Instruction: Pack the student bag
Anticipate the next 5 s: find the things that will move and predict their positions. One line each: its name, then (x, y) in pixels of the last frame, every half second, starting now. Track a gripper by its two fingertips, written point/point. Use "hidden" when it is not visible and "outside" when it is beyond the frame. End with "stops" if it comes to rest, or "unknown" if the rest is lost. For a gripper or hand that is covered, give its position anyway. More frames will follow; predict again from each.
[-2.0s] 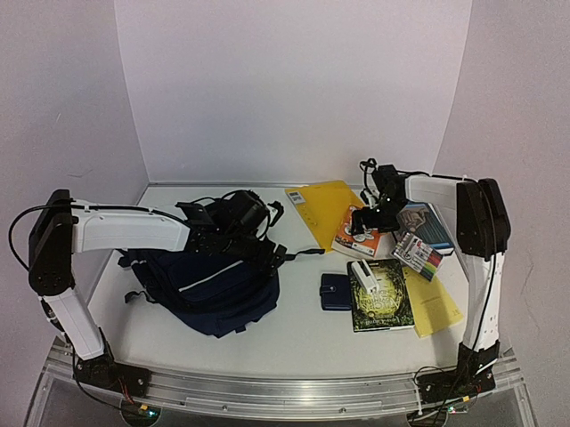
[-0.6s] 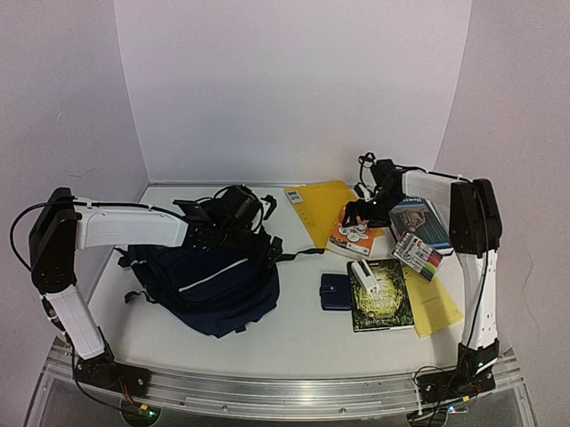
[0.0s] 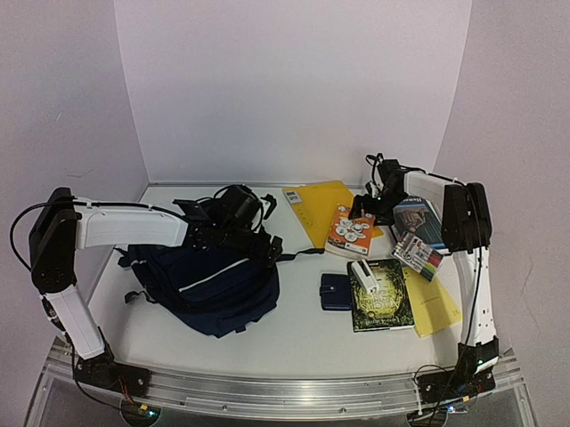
yellow plastic folder: (329, 212) (316, 218) (305, 223) (301, 224) (301, 224) (301, 224) (302, 223) (308, 220) (311, 222) stops
orange book: (350, 233) (323, 239) (298, 247) (289, 250) (289, 250) (290, 250) (292, 249) (296, 248) (301, 251) stops
left gripper: (272, 263)/(262, 266) (273, 260)/(263, 264) (275, 246)/(265, 253) (281, 235)/(270, 242) (285, 219)/(267, 225) (279, 216)/(260, 222) (276, 215)/(261, 224) (277, 214)/(267, 222) (284, 218)/(270, 226) (294, 224)/(280, 230) (308, 225)/(295, 229)
right gripper: (349, 218)/(372, 225) (325, 223)/(348, 231) (315, 229)/(335, 235) (340, 219)/(359, 226) (331, 222)/(349, 229) (328, 221)/(345, 230) (327, 219)/(340, 227) (325, 219)/(336, 227) (320, 225)/(335, 231) (323, 227)/(337, 233) (328, 226)/(340, 231)

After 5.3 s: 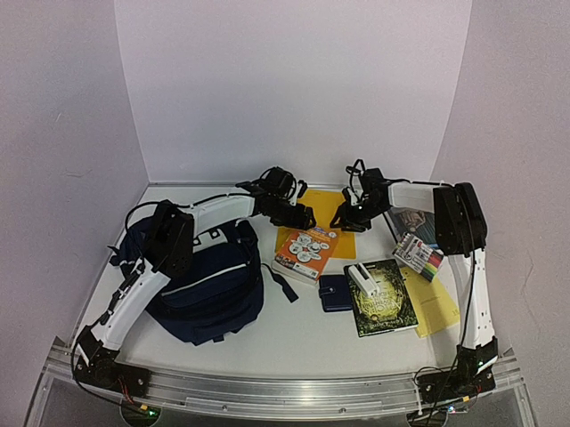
yellow plastic folder: (314, 223) (314, 223) (310, 226) (306, 230) (305, 230) (305, 231) (305, 231) (308, 227) (311, 222) (313, 218) (311, 217)
orange book: (305, 254) (304, 254) (298, 269) (291, 291) (289, 299) stops
left gripper: (315, 225)/(303, 229) (286, 217)/(271, 222) (277, 217)/(262, 223) (276, 219)/(261, 227) (275, 228)/(258, 233) (281, 245)/(260, 253) (289, 251)/(268, 263) (289, 244)/(273, 256) (287, 235)/(277, 245) (284, 227)/(281, 235) (281, 224)/(278, 229)
right gripper: (330, 226)/(342, 230) (310, 226)/(328, 230) (297, 241)/(314, 242) (289, 261)/(300, 260) (297, 258)/(307, 256) (320, 241)/(330, 239) (325, 241)/(334, 239) (325, 240)/(333, 239) (324, 239)/(332, 238) (323, 237)/(331, 237) (318, 237)/(335, 236)

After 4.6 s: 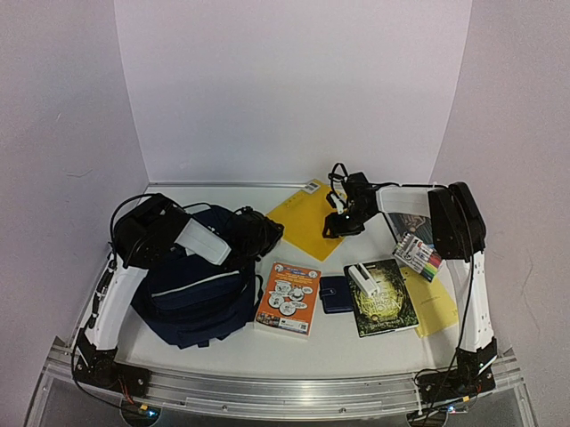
yellow plastic folder: (313, 218) (310, 215) (302, 206) (301, 210) (294, 212) (306, 193) (312, 179) (317, 184) (315, 197) (306, 222) (305, 251)
left gripper: (283, 227)/(280, 235) (280, 222)/(277, 226) (273, 206)/(271, 209) (272, 210)/(270, 213) (269, 220)/(267, 223) (285, 202)/(269, 220) (278, 202)/(265, 214) (265, 204)/(255, 214) (250, 206)/(243, 213) (235, 207)/(228, 213) (238, 209)/(226, 220)
right gripper: (323, 237)/(331, 237) (320, 236)/(337, 236) (328, 225)/(349, 235) (318, 222)/(332, 237) (320, 222)/(324, 227) (324, 191)/(327, 193) (340, 180)/(342, 183) (357, 191)/(360, 194) (365, 208)/(367, 210) (362, 232)/(365, 234) (362, 255)/(364, 258)

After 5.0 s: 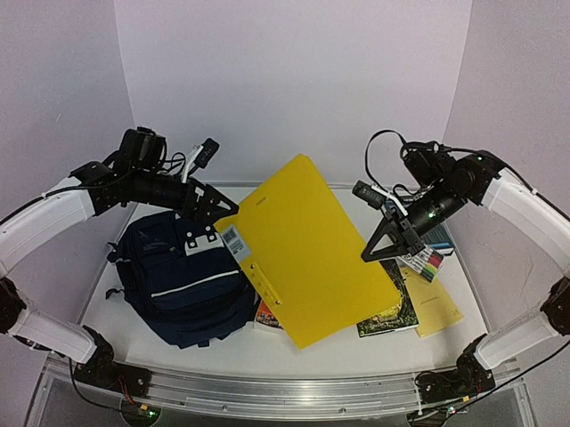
yellow plastic folder: (305, 254) (301, 267) (293, 257) (284, 214) (284, 188) (287, 179) (287, 175) (294, 175) (311, 175) (328, 170) (340, 165)
left gripper: (239, 209)/(226, 221) (253, 234)/(245, 237) (252, 228)/(249, 230) (242, 198)/(239, 200) (239, 177)/(236, 179) (238, 170)/(236, 173) (238, 167)/(235, 170) (244, 166)/(240, 169) (235, 170)/(222, 181) (233, 222)/(219, 235) (234, 276)/(223, 284)
right gripper: (362, 257)/(364, 260) (359, 265)/(362, 268) (356, 258)/(360, 261) (359, 226)/(365, 230) (360, 208)/(369, 213) (355, 199)/(370, 210) (357, 185)/(370, 199) (353, 185)/(360, 192) (358, 185)/(361, 188) (369, 180)/(372, 182) (379, 175)/(381, 178)

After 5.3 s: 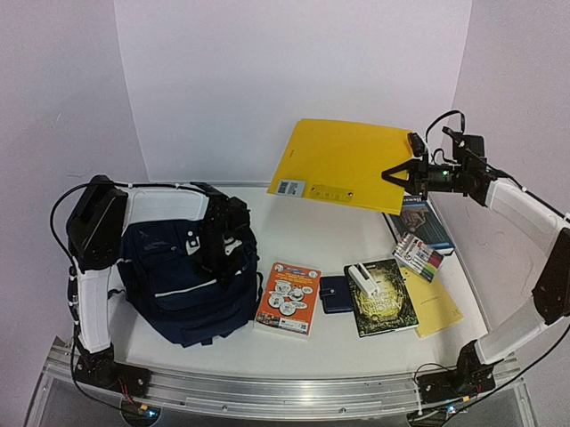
navy backpack: (189, 274) (190, 266) (192, 258) (194, 251) (196, 242) (199, 233) (202, 225) (206, 222) (211, 222) (215, 222) (219, 222)
yellow plastic folder: (343, 165) (341, 174) (339, 184) (337, 194) (324, 200) (307, 205) (291, 210) (264, 213) (234, 216) (229, 218) (230, 220)
left gripper: (231, 281)/(224, 286) (233, 271)/(227, 276) (235, 262)/(229, 265) (237, 252)/(232, 254) (235, 230)/(231, 232) (232, 204)/(229, 207) (230, 178)/(227, 182) (230, 170)/(228, 173) (232, 167)/(229, 170) stops
right gripper: (381, 174)/(384, 177) (379, 183)/(382, 186) (377, 192)/(379, 194) (374, 200)/(377, 203) (360, 205)/(363, 207) (343, 208)/(345, 211) (325, 212)/(328, 214) (296, 215)/(299, 217) (263, 217)/(267, 220) (261, 216)/(266, 220) (266, 213)/(273, 218)

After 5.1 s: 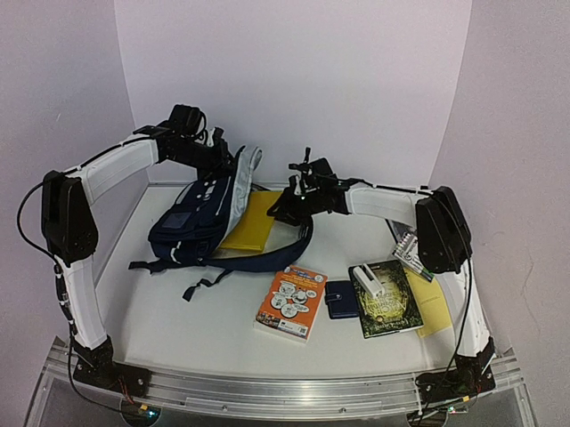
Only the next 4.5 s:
navy backpack: (220, 222) (220, 222) (220, 223) (220, 223) (220, 223) (221, 222) (215, 224) (207, 228) stops
yellow plastic folder: (230, 221) (230, 222) (231, 223) (232, 223) (232, 223) (233, 222) (227, 224) (220, 228) stops
pack of coloured markers: (418, 256) (418, 256) (418, 256) (418, 256) (418, 256) (418, 256) (418, 256) (418, 257) (418, 262) (418, 275)
left gripper: (235, 166)/(232, 170) (234, 168)/(232, 172) (234, 170)/(231, 174) (233, 172)/(231, 176) (233, 173)/(231, 177) (231, 173)/(229, 176) (230, 182)/(227, 185) (229, 192)/(226, 195) stops
right gripper: (267, 213)/(274, 218) (273, 206)/(282, 212) (279, 200)/(290, 207) (282, 201)/(292, 208) (288, 204)/(295, 211) (290, 200)/(295, 205) (343, 191)/(355, 196) (402, 189)/(420, 196) (409, 228)/(420, 230) (412, 258)/(422, 257)

